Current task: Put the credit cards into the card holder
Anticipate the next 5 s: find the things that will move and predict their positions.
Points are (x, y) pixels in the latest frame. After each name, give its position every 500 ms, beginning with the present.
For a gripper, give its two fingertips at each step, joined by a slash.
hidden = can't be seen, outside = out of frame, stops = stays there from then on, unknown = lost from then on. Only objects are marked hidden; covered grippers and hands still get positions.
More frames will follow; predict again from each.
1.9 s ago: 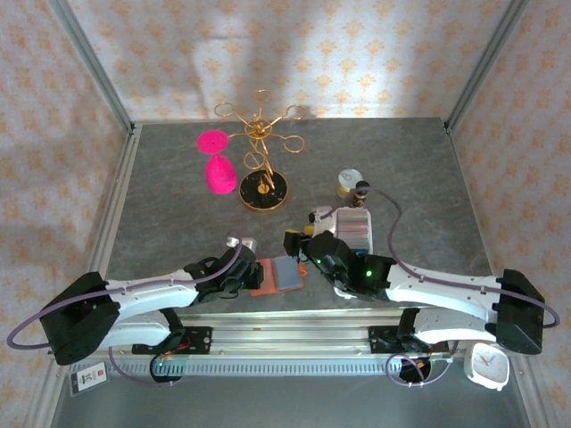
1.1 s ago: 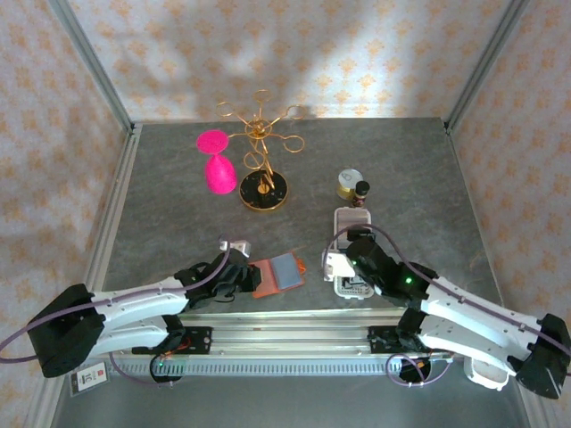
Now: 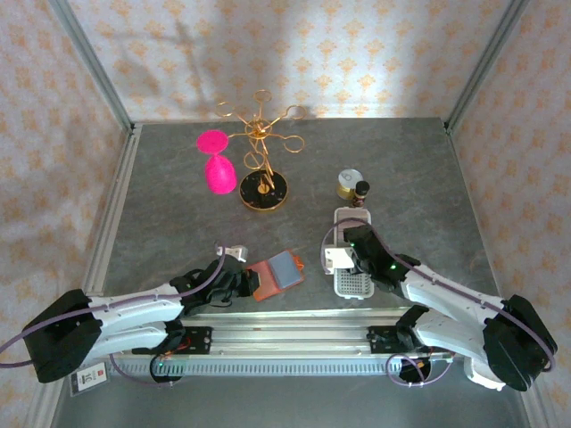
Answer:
blue credit card: hidden hidden hidden hidden hidden (337, 243) (311, 255) (285, 267) stops
robot's right gripper: (348, 252)/(347, 234) (350, 250)/(349, 244) (350, 247)/(350, 246) (351, 245)/(351, 245) (352, 253)/(352, 253) (335, 234)/(335, 234) (292, 246)/(292, 246) (291, 260)/(291, 260) stops

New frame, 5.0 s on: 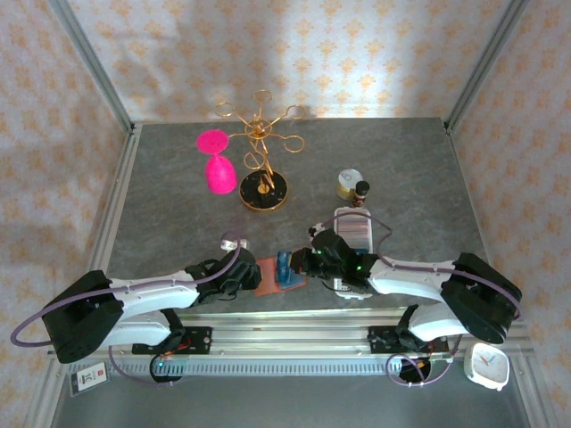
blue credit card: (284, 267) (283, 272) (280, 276) (276, 277) (270, 278) (266, 278) stops
robot's right gripper: (291, 261)/(291, 261) (290, 266)/(290, 266) (289, 271)/(290, 271) (286, 271)/(286, 271) (280, 271)/(280, 271) (275, 272)/(275, 272) (274, 272)/(274, 272) (272, 267)/(278, 268) (279, 263)/(288, 265) (282, 261)/(293, 262) (284, 265)/(295, 266)

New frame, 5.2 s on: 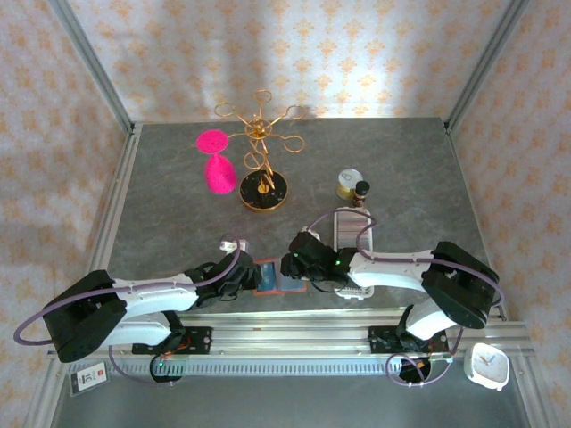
robot's left gripper: (253, 272)/(258, 271) (253, 272)/(258, 271) (253, 272)/(258, 271) (250, 272)/(258, 271) (235, 266)/(242, 264) (241, 267)/(244, 266) (253, 269)/(253, 269) stops
robot's right gripper: (285, 266)/(295, 267) (285, 268)/(286, 268) (283, 267)/(283, 267) (268, 271)/(275, 272) (260, 272)/(269, 274) (264, 276)/(265, 276) (261, 277)/(261, 277) (264, 272)/(264, 272) (288, 224)/(293, 222) (328, 253)/(334, 225) (353, 259)/(353, 227)

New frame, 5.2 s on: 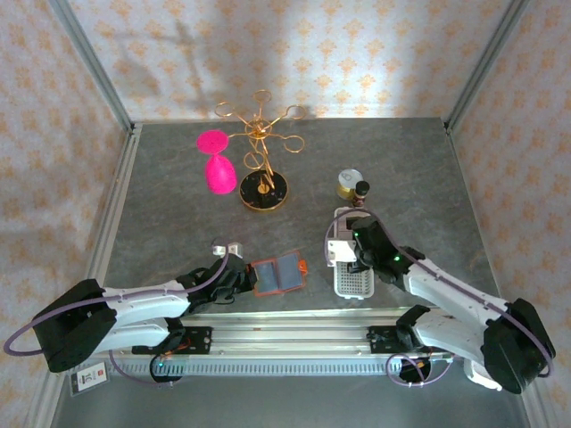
blue credit card: hidden hidden hidden hidden hidden hidden (343, 250) (304, 235) (284, 269) stops
robot's right gripper: (349, 254)/(349, 225) (348, 253)/(347, 234) (350, 251)/(349, 240) (350, 249)/(350, 243) (351, 248)/(351, 246) (353, 249)/(353, 249) (335, 236)/(335, 236) (307, 232)/(307, 231) (286, 263)/(286, 263) stops

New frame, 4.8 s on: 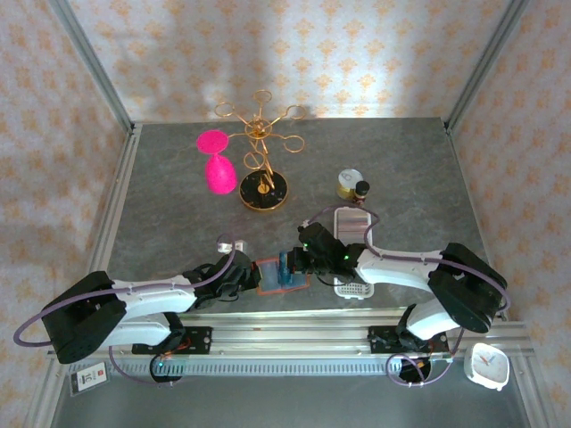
blue credit card: (285, 268) (283, 271) (283, 273) (280, 276) (278, 276) (278, 276) (277, 276) (271, 277) (267, 277) (269, 276) (271, 274)
robot's right gripper: (289, 261)/(289, 261) (287, 264)/(287, 264) (286, 266)/(287, 266) (286, 268)/(286, 268) (282, 268)/(284, 268) (287, 266)/(293, 266) (288, 268)/(289, 268) (280, 271)/(281, 271) (278, 271)/(279, 271) (274, 264)/(279, 264) (288, 263)/(295, 263)

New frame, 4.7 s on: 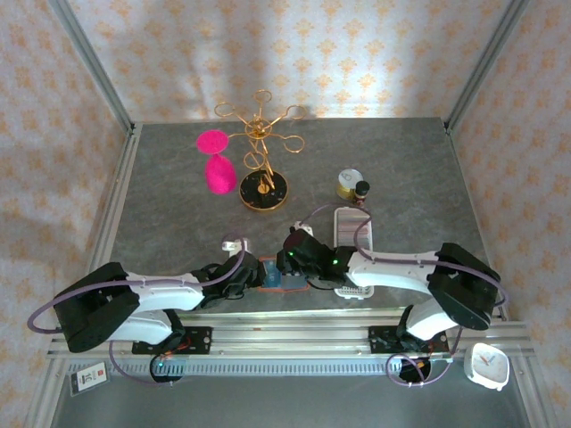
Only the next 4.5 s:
robot's left gripper: (260, 269)/(262, 268) (260, 269)/(262, 268) (260, 269)/(262, 268) (260, 268)/(262, 268) (259, 268)/(262, 268) (254, 272)/(259, 270) (242, 273)/(246, 272) (238, 270)/(242, 269) (248, 273)/(249, 273) (253, 277)/(253, 277)
robot's right gripper: (280, 259)/(285, 259) (289, 265)/(297, 266) (288, 267)/(299, 267) (288, 267)/(290, 267) (288, 265)/(293, 266) (268, 264)/(277, 266) (259, 265)/(268, 268) (257, 267)/(265, 271) (260, 272)/(262, 273) (263, 267)/(263, 267)

